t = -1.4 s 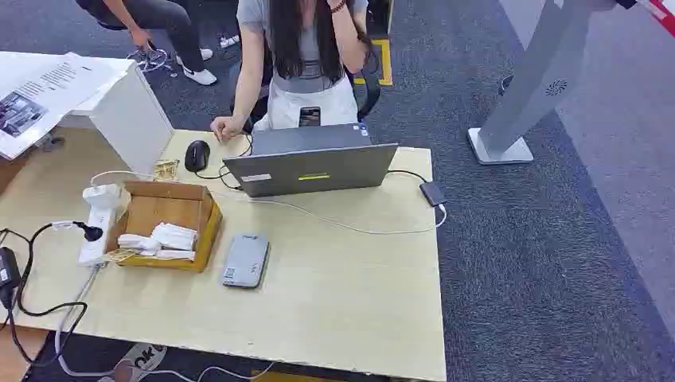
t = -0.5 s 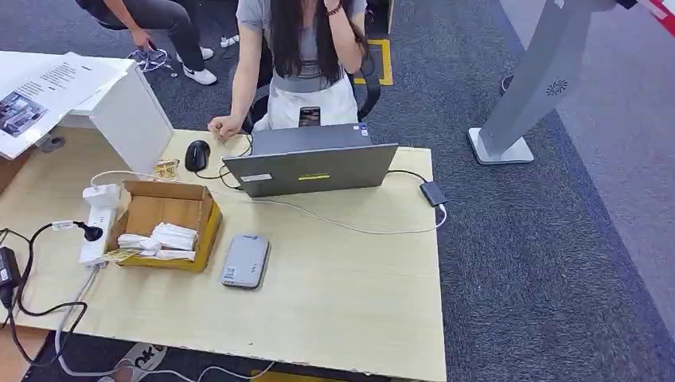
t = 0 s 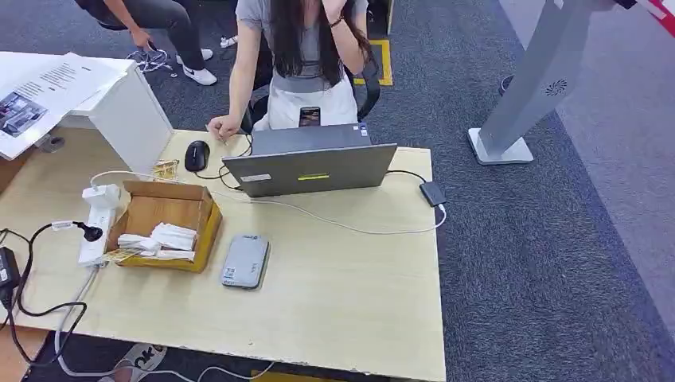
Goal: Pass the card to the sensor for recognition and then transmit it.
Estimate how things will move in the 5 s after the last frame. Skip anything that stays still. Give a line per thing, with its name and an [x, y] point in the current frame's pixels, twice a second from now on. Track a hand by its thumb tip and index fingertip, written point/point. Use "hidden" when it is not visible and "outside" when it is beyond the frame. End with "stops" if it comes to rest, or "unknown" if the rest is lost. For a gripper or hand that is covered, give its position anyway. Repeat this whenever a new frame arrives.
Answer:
yellow printed card: [229, 141] [194, 141] [159, 140] [141, 165] [136, 183] [137, 180] [140, 178] [174, 197] [229, 231] [239, 243] [239, 250]
robot hand: outside outside [104, 207]/[16, 153] [123, 197]/[62, 140] [126, 202]/[106, 130] [136, 187]/[134, 161] [140, 182]/[141, 171] [173, 202]/[174, 191] [227, 235]/[229, 223] [237, 247]/[240, 236] [237, 254]/[240, 244]
human hand on the left: [224, 138]/[218, 140] [190, 134]/[185, 137] [157, 129]/[152, 133] [140, 148]/[137, 153] [138, 165]/[134, 171] [141, 165]/[139, 171] [196, 144]/[198, 150] [227, 140]/[227, 145] [233, 151]/[227, 155] stops

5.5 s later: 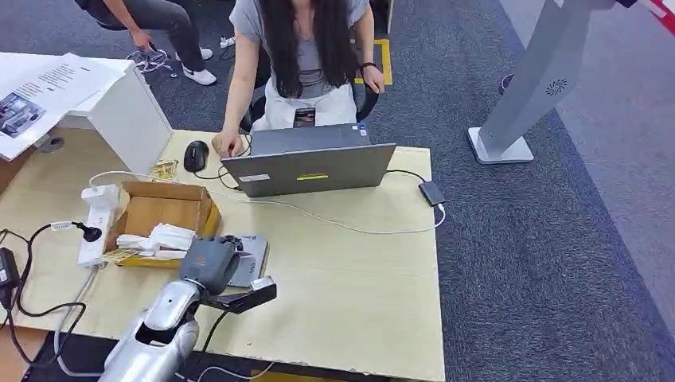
yellow printed card: [241, 253] [224, 193] [197, 141] [170, 112] [189, 131] [216, 159] [222, 162] stops
robot hand: [238, 256]/[241, 248] [222, 199]/[223, 186] [195, 148]/[194, 135] [168, 117]/[167, 106] [175, 144]/[172, 110] [190, 185]/[186, 130] [196, 276]/[194, 229] [185, 305]/[183, 248] [175, 287]/[172, 231] [169, 277]/[165, 221] [168, 278]/[164, 221]
human hand on the left: [234, 153]/[227, 157] [234, 153]/[227, 157] [228, 144]/[228, 150] [179, 113]/[180, 120] [192, 126]/[187, 132] [218, 150]/[207, 154] [222, 150]/[210, 153] [233, 153]/[221, 160] stops

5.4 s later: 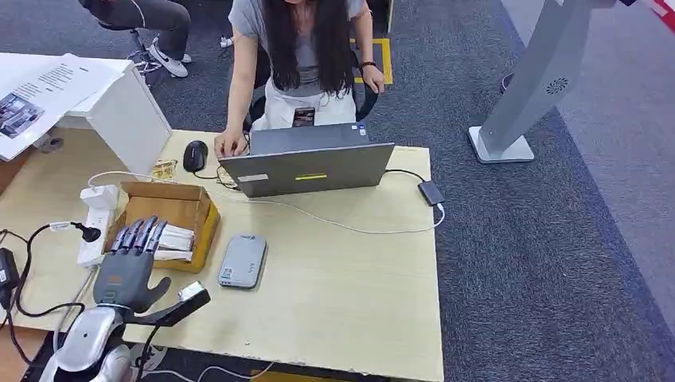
yellow printed card: hidden hidden hidden hidden hidden hidden hidden hidden [173, 222] [174, 221] [175, 205]
robot hand: [168, 279]/[163, 222] [163, 279]/[158, 222] [159, 279]/[153, 222] [158, 278]/[151, 221] [159, 274]/[153, 218] [159, 267]/[154, 219] [157, 255]/[154, 221] [156, 243]/[154, 223] [161, 222]/[160, 211] [162, 221]/[162, 210] [163, 205]/[161, 194]
human hand on the left: [229, 155]/[219, 160] [229, 155]/[219, 160] [230, 155]/[219, 160] [230, 155]/[219, 160] [229, 155]/[219, 160] [229, 155]/[219, 160] [229, 155]/[219, 160] [229, 155]/[219, 160] [228, 155]/[218, 159] [220, 149]/[212, 152] [229, 132]/[223, 136]

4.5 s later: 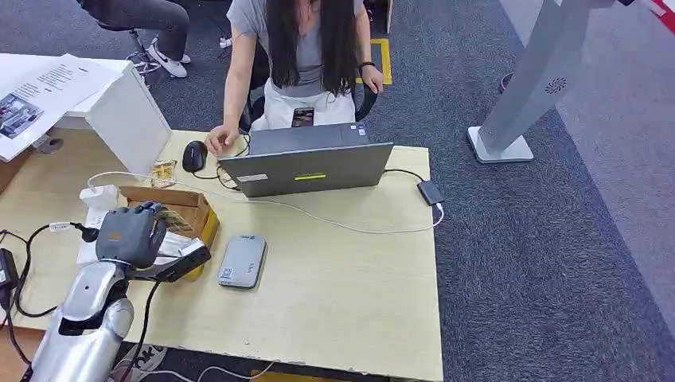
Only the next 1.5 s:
yellow printed card: [174, 221] [175, 205] [165, 166] [155, 128]
robot hand: [162, 221]/[162, 210] [163, 205]/[161, 194] [153, 167]/[152, 156] [143, 130]/[143, 119]
human hand on the left: [220, 149]/[212, 152] [229, 132]/[223, 136] [201, 126]/[195, 132] [173, 120]/[168, 128]

